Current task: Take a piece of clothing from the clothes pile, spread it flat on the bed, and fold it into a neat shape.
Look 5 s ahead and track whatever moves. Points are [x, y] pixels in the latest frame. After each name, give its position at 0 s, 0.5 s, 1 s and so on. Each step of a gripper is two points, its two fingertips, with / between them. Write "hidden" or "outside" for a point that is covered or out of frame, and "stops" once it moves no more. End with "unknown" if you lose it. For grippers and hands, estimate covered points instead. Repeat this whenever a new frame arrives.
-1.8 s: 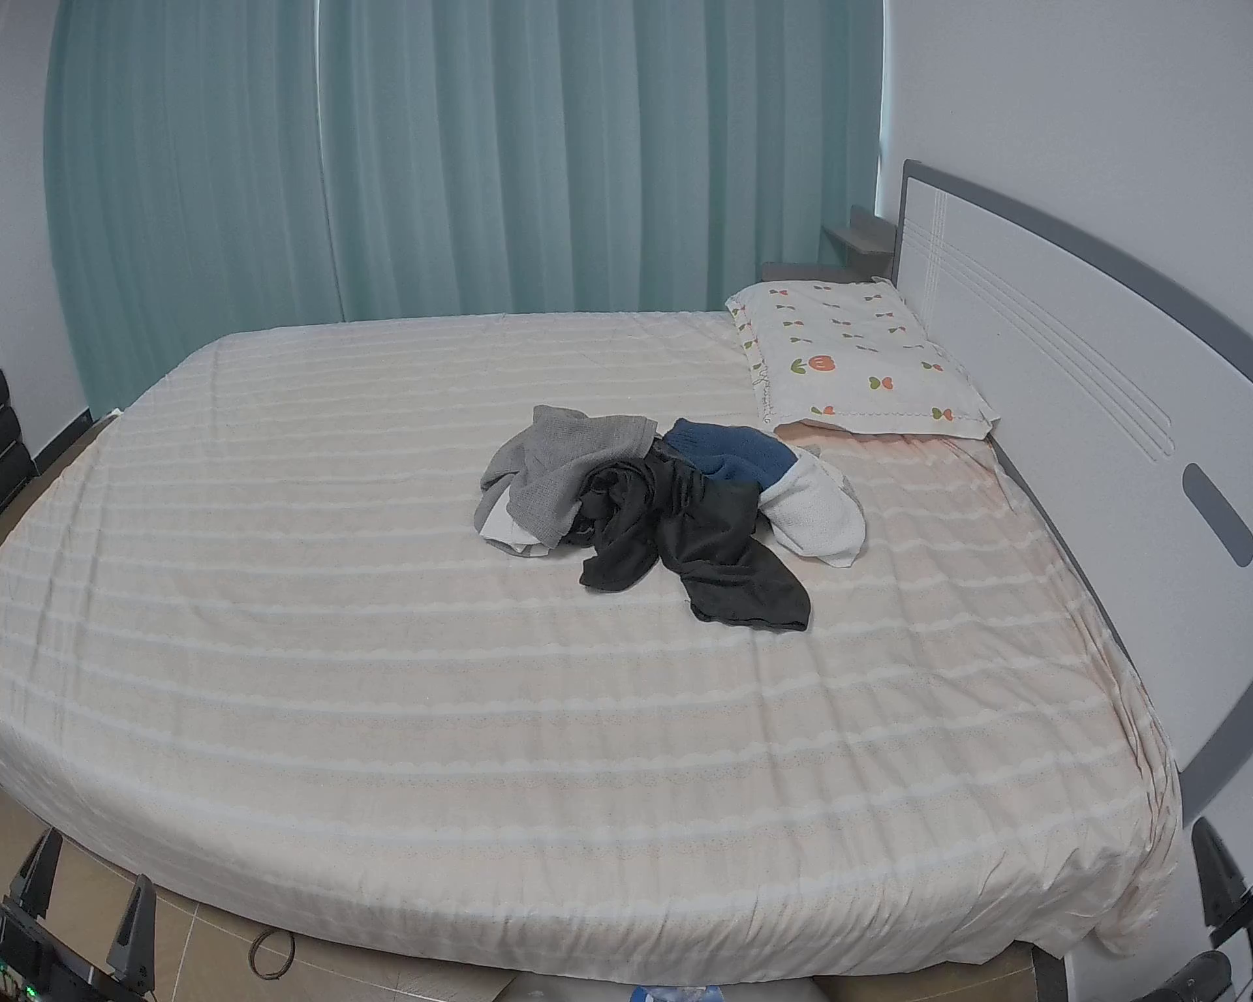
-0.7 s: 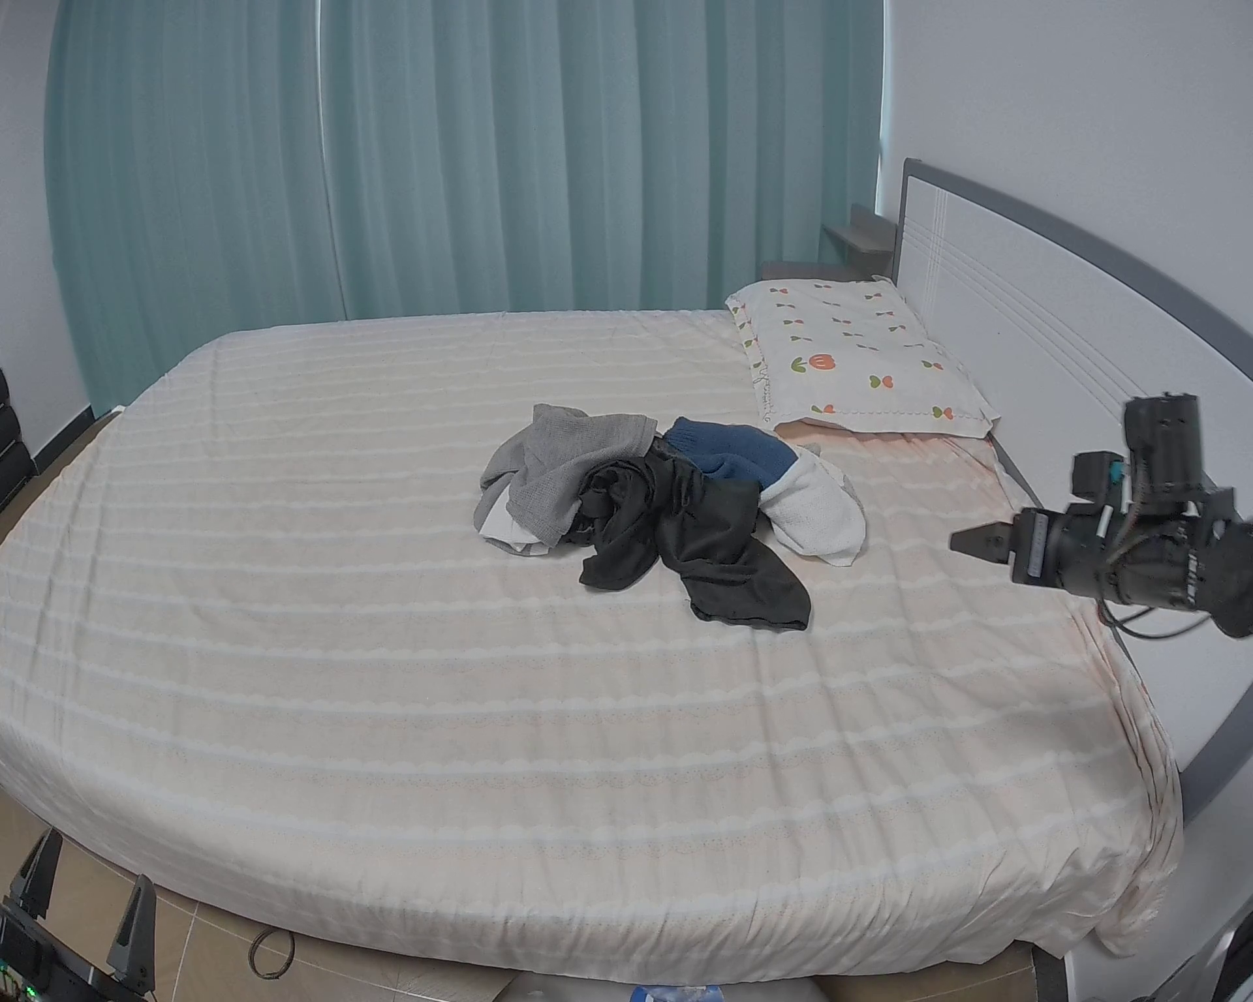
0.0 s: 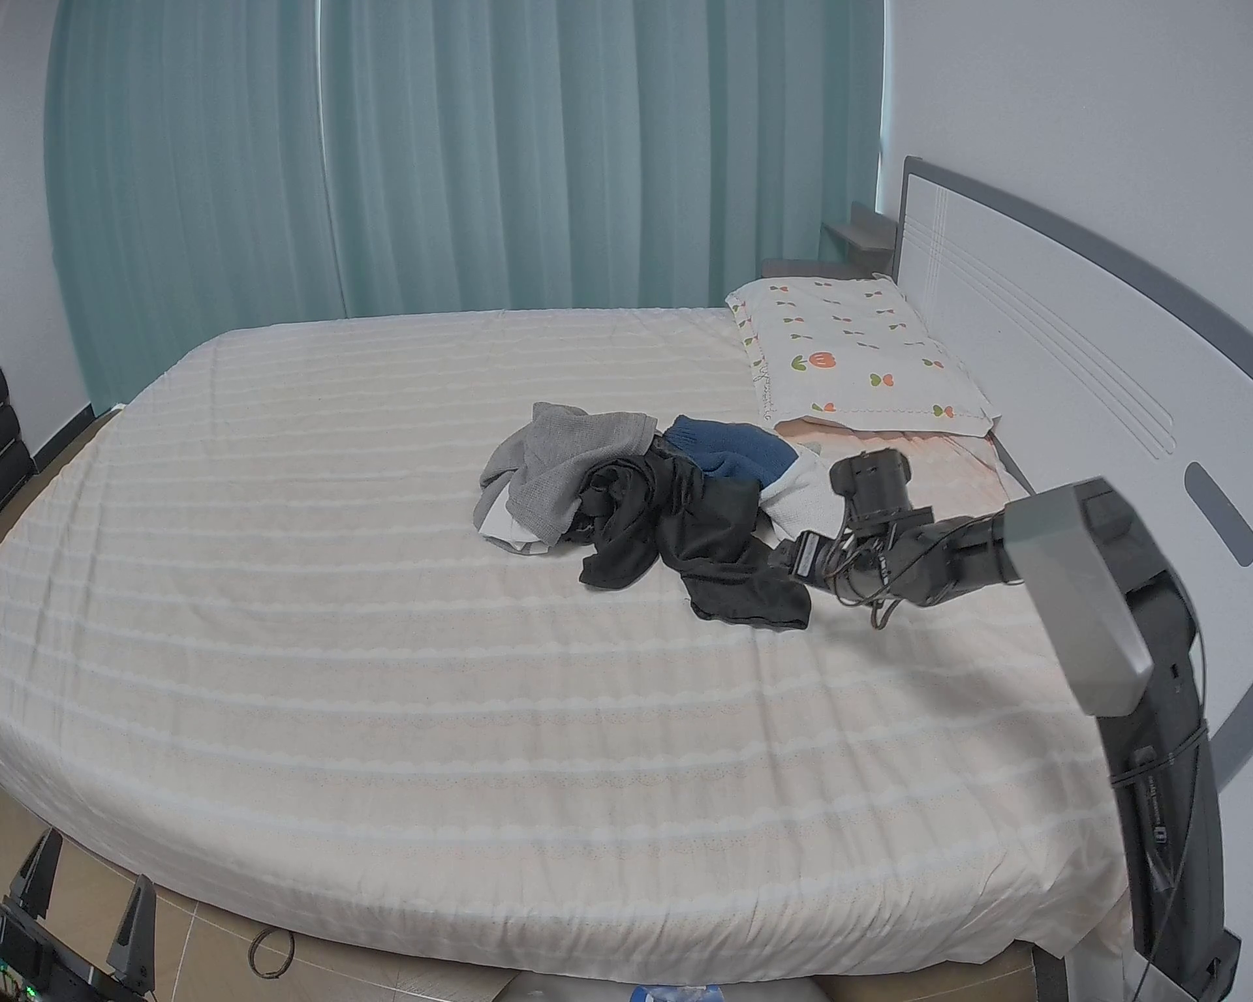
black T-shirt: [689, 536] [690, 538] [691, 539] [697, 547] [724, 581] [754, 616] [754, 618] [750, 616] [733, 606] [722, 583] [765, 542]
robot's left gripper: [59, 834]/[146, 880] [59, 834]/[146, 880] [59, 834]/[146, 880] [59, 834]/[146, 880] [59, 834]/[146, 880] [59, 832]/[148, 881] [27, 762]/[93, 805] [176, 690]/[253, 707] [394, 699]/[491, 701] [566, 703]/[672, 710] [582, 660]/[682, 650]
robot's right gripper: [778, 550]/[850, 577] [754, 579]/[818, 608] [784, 583]/[788, 585] [795, 625]/[799, 627] [835, 651]/[839, 653] [912, 691]/[915, 694] [917, 671]/[919, 674] [887, 660]/[889, 663] [867, 623]/[870, 626] [825, 493]/[827, 496] [851, 360]/[853, 364]

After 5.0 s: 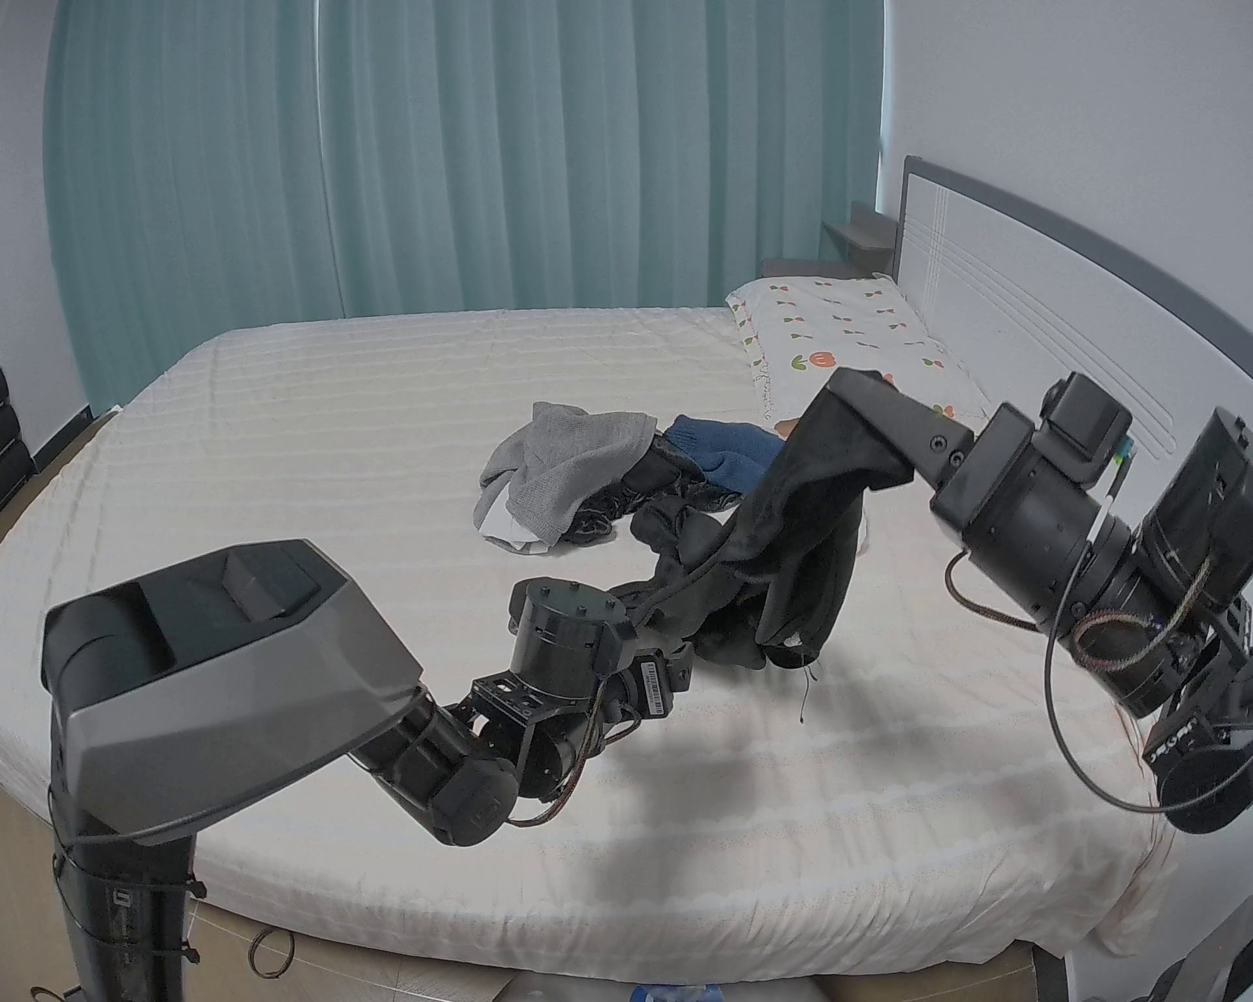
black T-shirt: [765, 542] [785, 531] [788, 543] [787, 560] [783, 544] [781, 521] [785, 540] [766, 581] [732, 624] [701, 663] [689, 673]
robot's left gripper: [582, 660]/[682, 650] [564, 657]/[656, 644] [603, 647]/[608, 646] [590, 640]/[595, 639] [616, 684]/[626, 682] [590, 674]/[682, 664] [591, 651]/[650, 640] [565, 615]/[571, 613] [507, 510]/[513, 506] [468, 598]/[473, 595] [492, 693]/[497, 689]
robot's right gripper: [851, 360]/[853, 364] [880, 270]/[881, 275] [886, 321]/[888, 326] [902, 364]/[903, 369] [857, 286]/[859, 291] [849, 243]/[851, 248] [884, 243]/[886, 248] [866, 375]/[869, 379] [908, 356]/[910, 359] [916, 543]/[918, 546] [911, 584]/[914, 587]

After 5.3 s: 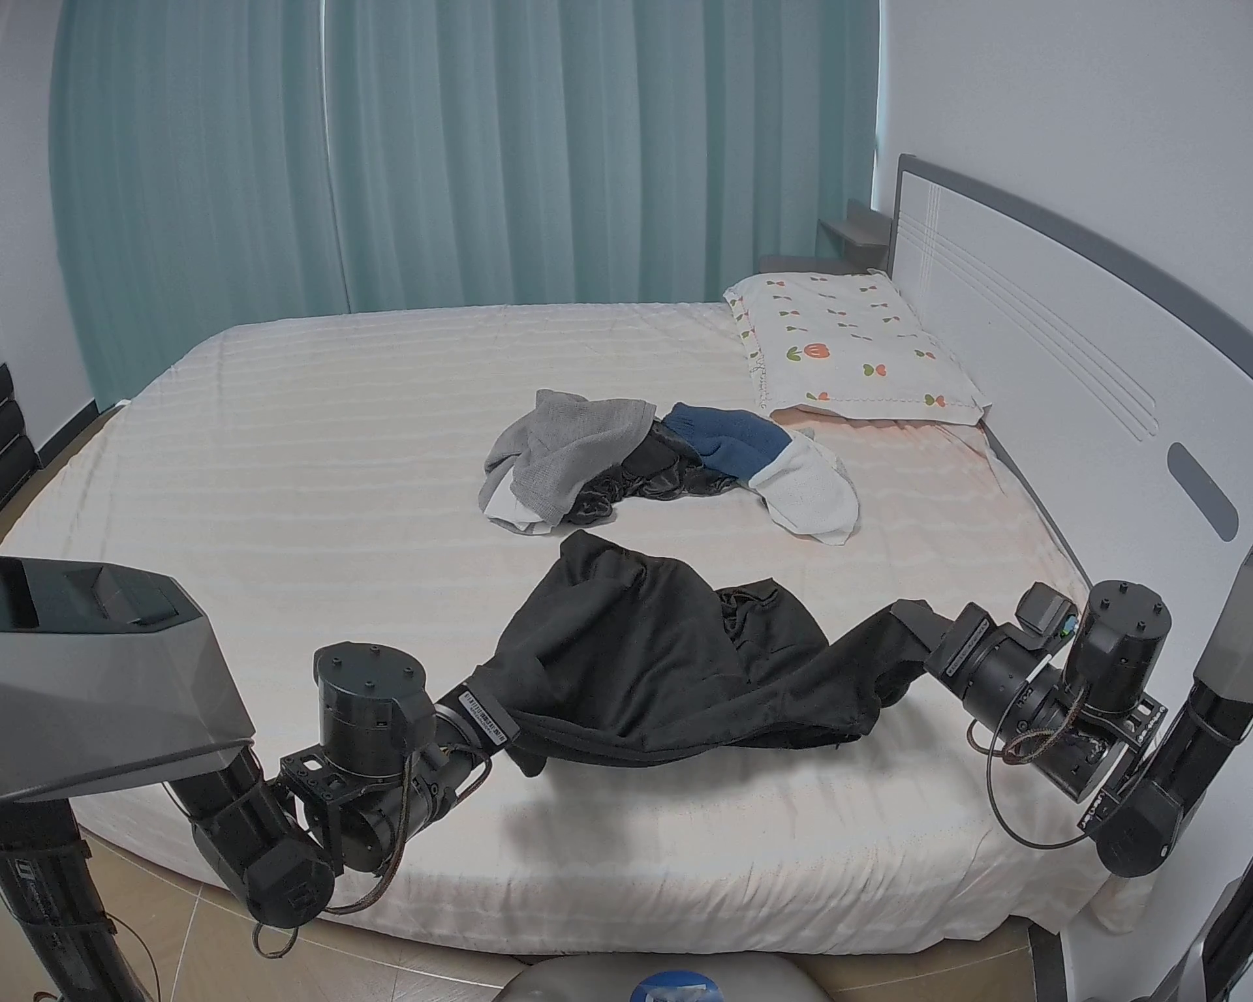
black T-shirt: [685, 662] [677, 652] [699, 659] [719, 666] [732, 672] [748, 679] [759, 682] [769, 686] [779, 691] [763, 611] [747, 531]
robot's left gripper: [491, 697]/[495, 694] [475, 679]/[480, 676] [469, 666]/[473, 662] [467, 663]/[472, 659] [469, 664]/[473, 660] [471, 670]/[476, 666] [470, 671]/[475, 667] [470, 670]/[474, 666] [491, 689]/[496, 685] [458, 644]/[463, 640] [428, 468]/[433, 461]
robot's right gripper: [904, 596]/[907, 599] [900, 594]/[903, 597] [921, 548]/[925, 551] [920, 539]/[922, 543] [919, 532]/[922, 536] [929, 518]/[931, 522] [927, 512]/[929, 516] [924, 512]/[927, 516] [947, 523]/[949, 526] [1043, 434]/[1044, 439] [1128, 186]/[1129, 193]

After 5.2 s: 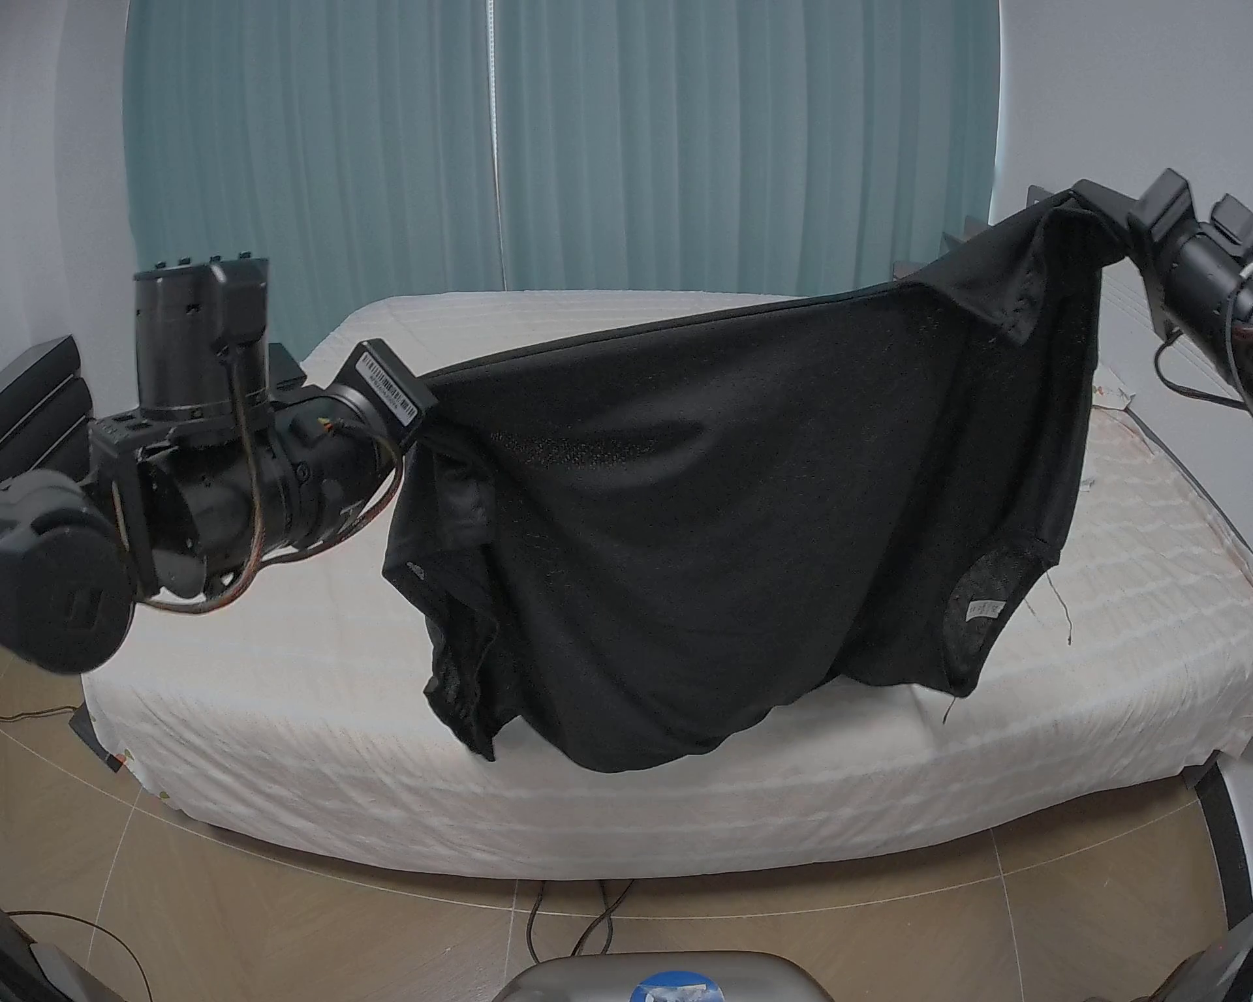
black T-shirt: [740, 499] [720, 578] [699, 657] [689, 694] [685, 703] [681, 712] [681, 712] [681, 712] [681, 712] [679, 683] [677, 660]
robot's left gripper: [425, 417]/[430, 410] [482, 440]/[487, 435] [509, 508]/[513, 504] [505, 567]/[534, 534] [443, 577]/[492, 515] [424, 608]/[485, 559] [422, 633]/[484, 580] [404, 665]/[463, 604] [402, 741]/[465, 678] [386, 784]/[451, 725] [394, 772]/[457, 716]
robot's right gripper: [1086, 181]/[1088, 187] [967, 250]/[970, 254] [876, 372]/[879, 375] [833, 452]/[863, 473] [853, 529]/[911, 563] [889, 570]/[945, 605] [915, 633]/[969, 667] [919, 694]/[974, 725] [931, 740]/[991, 771] [915, 760]/[976, 796] [912, 741]/[970, 781]

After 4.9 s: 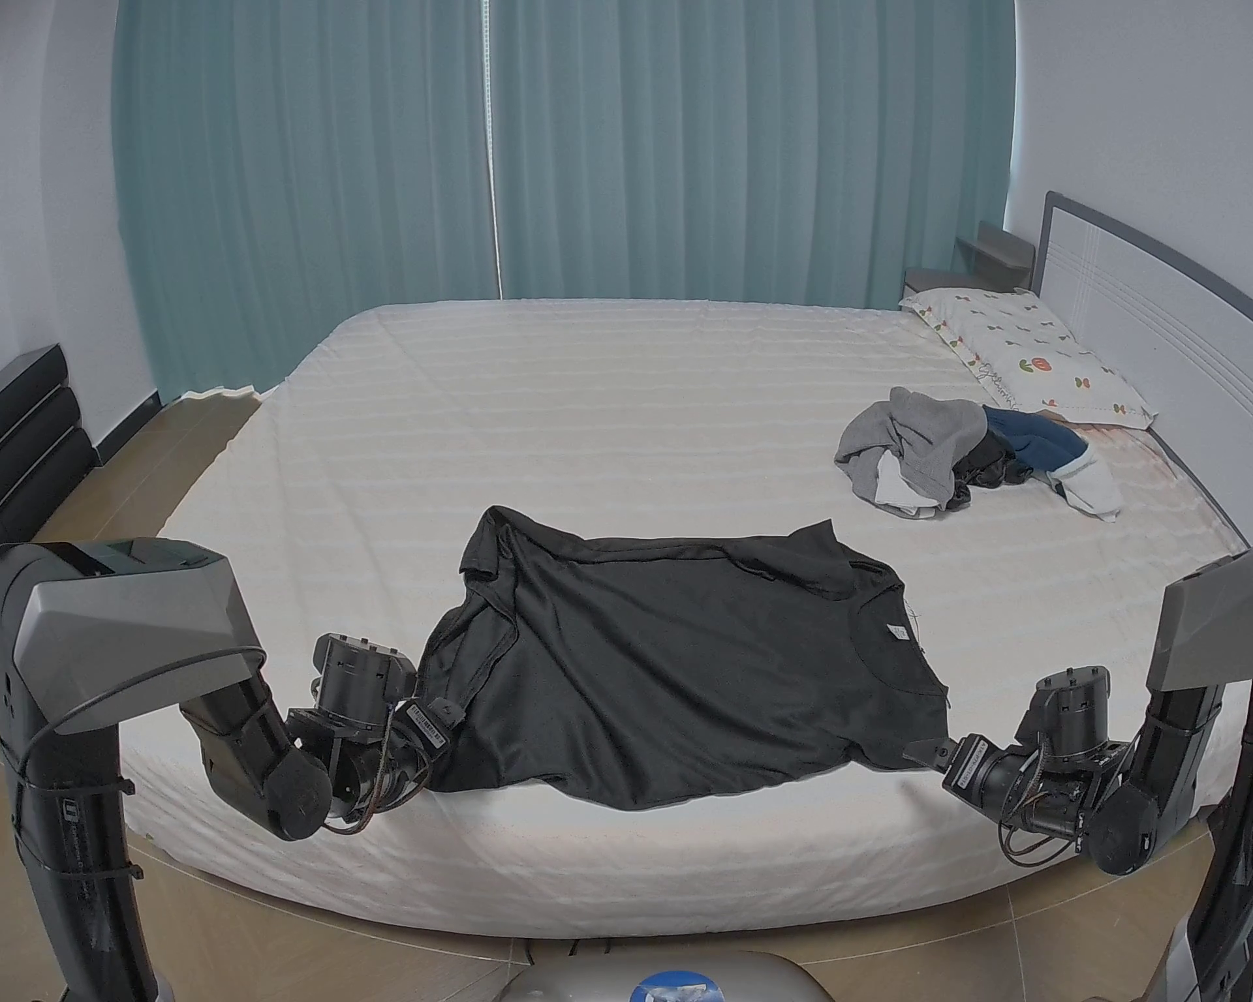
black T-shirt: [677, 660] [677, 660] [673, 662] [668, 662] [664, 659] [661, 656] [656, 645] [650, 632] stops
robot's left gripper: [394, 771]/[458, 715] [407, 760]/[443, 729] [396, 764]/[400, 760] [378, 751]/[382, 748] [366, 739]/[370, 735] [360, 723]/[364, 719] [354, 702]/[357, 698] [352, 696]/[355, 692] [354, 700]/[357, 696] stops
robot's right gripper: [913, 741]/[970, 781] [912, 741]/[969, 782] [905, 736]/[962, 776] [913, 713]/[970, 752] [897, 699]/[954, 739] [919, 668]/[922, 670] [910, 617]/[914, 620] [897, 579]/[900, 582] [885, 564]/[887, 566] [863, 558]/[902, 590] [879, 601]/[927, 639]

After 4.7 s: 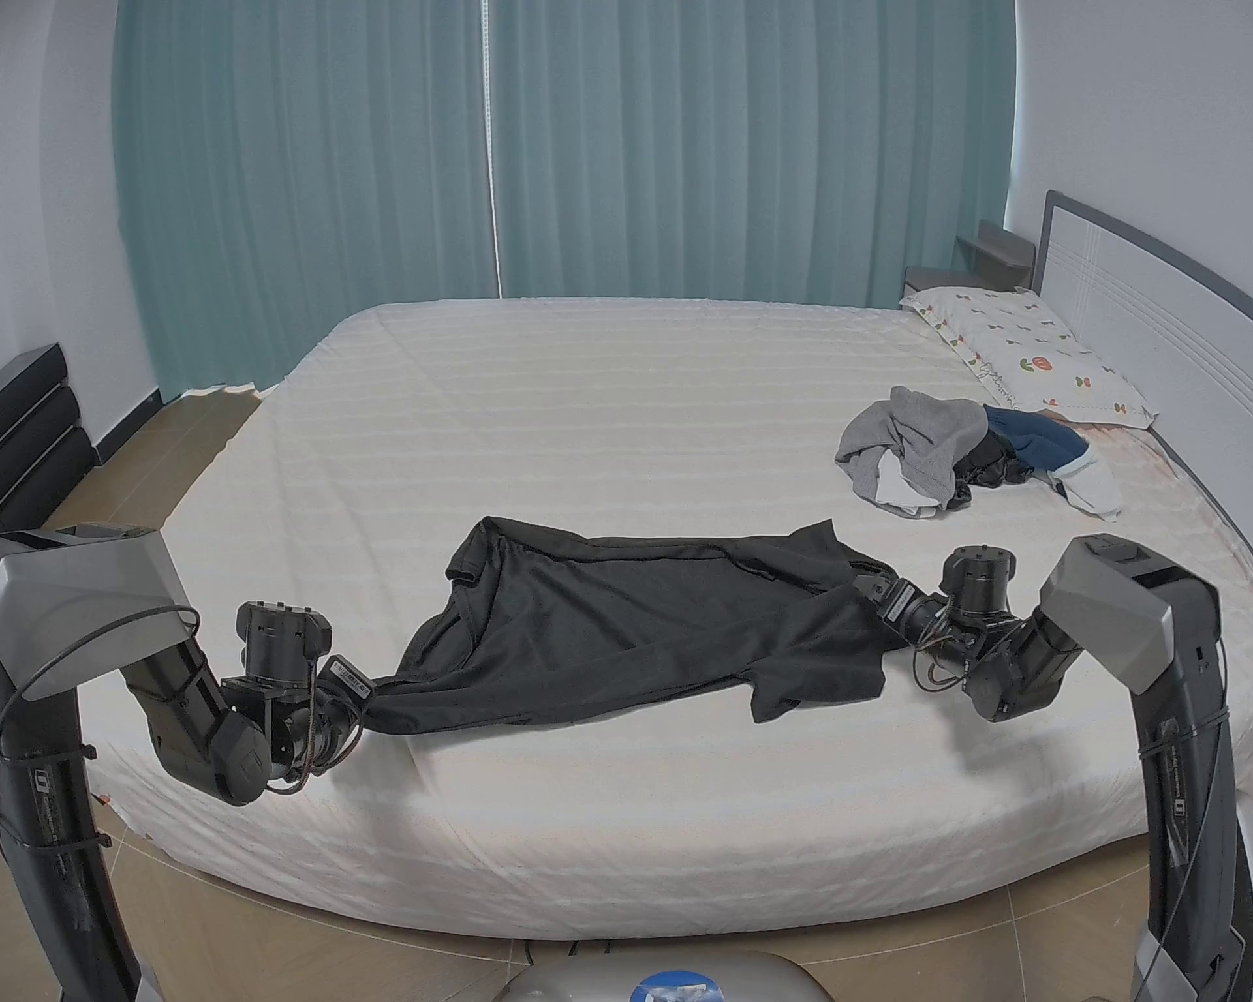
black T-shirt: [646, 624] [647, 624] [648, 624] [648, 624] [660, 648] [671, 672] [677, 693] [677, 701] [678, 713] [683, 755] [685, 781]
robot's left gripper: [356, 705]/[359, 701] [356, 706]/[358, 702] [356, 706]/[359, 702] [356, 708]/[359, 703] [360, 730]/[363, 726] [371, 782]/[375, 779] [374, 818]/[379, 816] [346, 827]/[423, 785] [362, 791]/[430, 737] [376, 744]/[436, 680] [393, 682]/[456, 631]
robot's right gripper: [866, 573]/[914, 613] [870, 614]/[920, 651] [837, 646]/[891, 677] [875, 672]/[878, 673] [939, 686]/[942, 688] [980, 723]/[983, 725] [996, 764]/[1000, 765] [956, 727]/[1011, 761] [938, 738]/[987, 794] [937, 740]/[984, 796] [931, 741]/[976, 794]

